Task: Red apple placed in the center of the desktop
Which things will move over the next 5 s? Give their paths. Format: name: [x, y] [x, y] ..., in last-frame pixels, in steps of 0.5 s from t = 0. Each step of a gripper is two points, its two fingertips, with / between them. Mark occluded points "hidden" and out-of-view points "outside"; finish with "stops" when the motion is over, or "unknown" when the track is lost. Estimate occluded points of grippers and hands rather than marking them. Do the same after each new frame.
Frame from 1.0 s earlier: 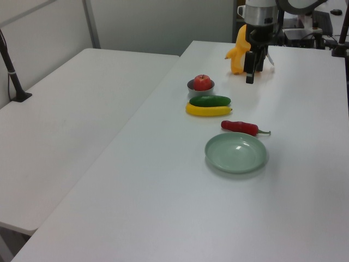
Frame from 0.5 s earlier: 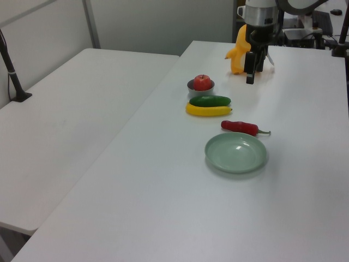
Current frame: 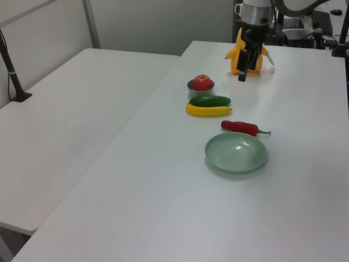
red apple: [202, 83] [202, 83] [202, 83] [202, 83] [202, 83] [202, 83] [202, 83] [202, 83] [202, 79] [202, 64] [212, 57]
gripper: [251, 70]/[242, 81] [237, 66]/[226, 75] [225, 58]/[211, 65] [214, 58]/[200, 64] [213, 62]/[199, 70] [213, 70]/[200, 79] [210, 74]/[197, 83] [207, 77]/[197, 85] [206, 77]/[197, 84] [203, 61]/[193, 65] [219, 48]/[208, 53]

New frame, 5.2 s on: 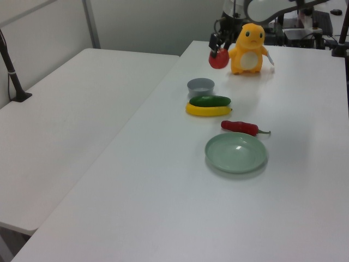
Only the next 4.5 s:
red apple: [219, 58] [234, 85] [242, 101] [243, 106] [241, 106] [240, 105] [240, 109] [247, 111] [246, 111] [243, 111]
gripper: [224, 52]/[213, 57] [238, 78]/[229, 86] [245, 94]/[237, 102] [245, 98]/[239, 106] [243, 98]/[236, 107] [242, 97]/[235, 106] [243, 101]/[236, 110] [243, 96]/[234, 109] [240, 88]/[230, 100] [247, 69]/[234, 80]

